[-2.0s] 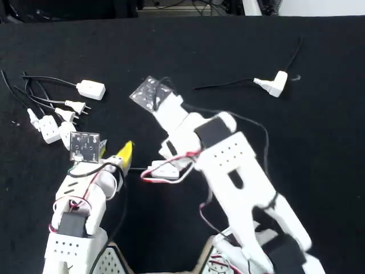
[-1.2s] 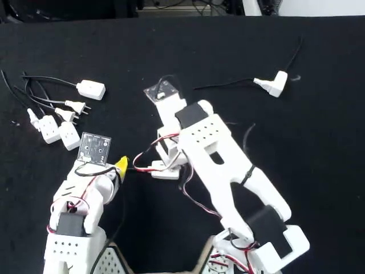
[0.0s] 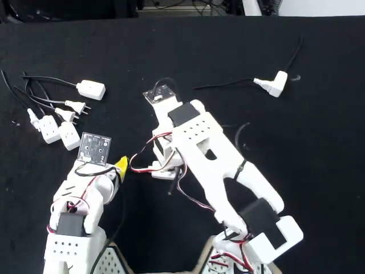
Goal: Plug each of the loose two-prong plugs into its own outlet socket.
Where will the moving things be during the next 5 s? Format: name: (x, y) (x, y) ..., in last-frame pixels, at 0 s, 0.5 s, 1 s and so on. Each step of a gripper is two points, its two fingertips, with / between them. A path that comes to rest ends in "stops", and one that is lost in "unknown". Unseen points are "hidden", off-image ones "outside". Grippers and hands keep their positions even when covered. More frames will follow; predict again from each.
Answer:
white outlet socket with black cord: (164, 170) (164, 170) (164, 170) (163, 168) (163, 159) (164, 154) stops
white two-prong plug with black cord: (180, 162) (179, 156) (176, 171) (179, 174) (184, 167) (188, 163) (189, 164) (196, 163) (200, 164) (206, 174) hidden
right gripper: (175, 160)/(185, 159) (173, 155)/(184, 155) (171, 171)/(181, 166) (174, 175)/(183, 169) (178, 168)/(187, 162) (182, 164)/(191, 159) (183, 165)/(192, 159) (189, 164)/(198, 157) (192, 165)/(201, 158) (198, 174)/(207, 167) (198, 172)/(207, 165)

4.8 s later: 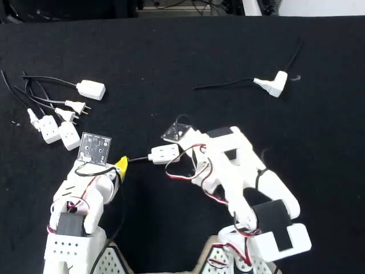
left gripper: (103, 154)/(126, 156) (103, 154)/(126, 156) (103, 154)/(126, 156) (103, 153)/(126, 155) (104, 145)/(129, 146) (108, 138)/(133, 140) (116, 139)/(141, 142) (117, 137)/(141, 143) stops
right gripper: (198, 172)/(206, 166) (198, 171)/(207, 164) (195, 169)/(204, 163) (194, 165)/(202, 158) (172, 155)/(181, 148) (149, 149)/(157, 141) (146, 149)/(154, 142) (143, 152)/(150, 143) (142, 152)/(149, 144) (141, 148)/(152, 140) (141, 143)/(157, 136)

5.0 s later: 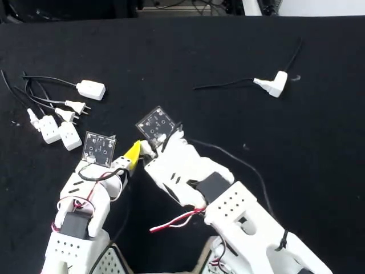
white two-prong plug with black cord: hidden hidden hidden hidden hidden hidden (190, 144) (189, 144) (186, 145) (184, 146) (180, 146)
left gripper: (115, 136)/(140, 140) (115, 136)/(140, 140) (112, 136)/(136, 139) (108, 136)/(133, 138) (106, 139)/(131, 140) stops
right gripper: (141, 143)/(157, 136) (141, 135)/(165, 129) (151, 133)/(174, 126) (161, 132)/(183, 124) (170, 131)/(192, 123) (170, 139)/(193, 135) (173, 145)/(194, 142) (173, 145)/(194, 143) (174, 147)/(193, 146) (173, 147)/(192, 148) (171, 146)/(187, 148)

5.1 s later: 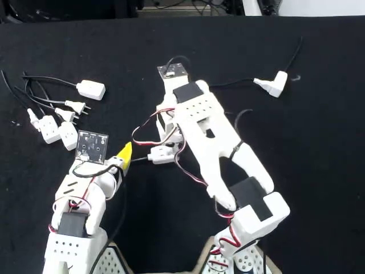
white outlet socket with black cord: (163, 154) (163, 154) (163, 154) (162, 154) (160, 153) (155, 152) (151, 152) (147, 152) stops
white two-prong plug with black cord: (179, 146) (179, 146) (176, 146) (175, 145) (173, 145) (167, 144) (162, 143) (158, 141) (155, 139) (155, 138) (153, 142)
left gripper: (106, 140)/(131, 142) (106, 140)/(131, 142) (106, 140)/(131, 142) (106, 140)/(131, 142) (106, 140)/(131, 142) (106, 140)/(131, 142) (106, 140)/(131, 142) (106, 141)/(131, 143) (97, 143)/(121, 143) (83, 147)/(108, 142) (83, 147)/(107, 142)
right gripper: (171, 146)/(186, 147) (171, 146)/(186, 147) (169, 147)/(183, 147) (169, 147)/(182, 146) (167, 146)/(180, 145) (161, 145)/(174, 142) (156, 144)/(169, 141) (152, 143)/(164, 138) (149, 141)/(162, 136) (149, 140)/(161, 135) (148, 144)/(160, 139)

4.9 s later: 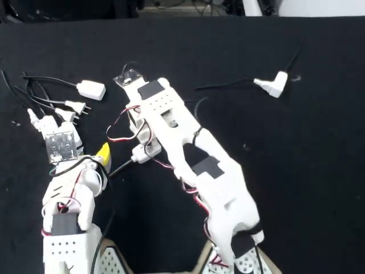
white outlet socket with black cord: (145, 152) (142, 155) (142, 155) (143, 155) (142, 156) (143, 156) (147, 162) (147, 163) (145, 162) (156, 148) (235, 119)
white two-prong plug with black cord: (154, 140) (151, 147) (152, 148) (154, 148) (155, 148) (156, 150) (163, 166) (165, 168) (163, 171) (169, 163) (231, 135)
left gripper: (83, 147)/(107, 142) (83, 147)/(107, 142) (83, 147)/(107, 142) (83, 147)/(107, 142) (83, 147)/(107, 142) (83, 147)/(107, 142) (83, 147)/(107, 142) (83, 147)/(107, 143) (75, 146)/(100, 142) stops
right gripper: (148, 142)/(161, 138) (145, 150)/(157, 144) (146, 150)/(159, 144) (148, 150)/(160, 144) (148, 150)/(161, 144) (149, 151)/(162, 146) (140, 148)/(156, 134) (148, 171)/(156, 152) (148, 174)/(153, 157) (156, 156)/(163, 142) (231, 122)/(244, 117)

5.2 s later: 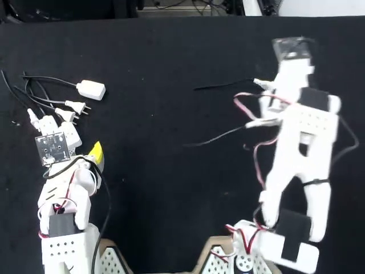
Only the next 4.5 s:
white outlet socket with black cord: (274, 106) (312, 90) (306, 87) (292, 90) stops
white two-prong plug with black cord: (261, 122) (300, 103) (296, 96) (283, 99) stops
left gripper: (73, 146)/(99, 141) (73, 146)/(99, 141) (73, 146)/(99, 141) (73, 146)/(99, 140) (72, 144)/(98, 138) (72, 144)/(98, 138) (72, 144)/(98, 138) (72, 143)/(97, 137) (64, 139)/(91, 131) (45, 135)/(72, 128)
right gripper: (267, 107)/(283, 107) (305, 88)/(320, 90) (298, 84)/(315, 87) (283, 84)/(304, 86) (285, 73)/(308, 75) (224, 62)/(245, 60) (180, 99)/(197, 94) (176, 117)/(190, 113) (171, 117)/(183, 112) (173, 121)/(185, 116)

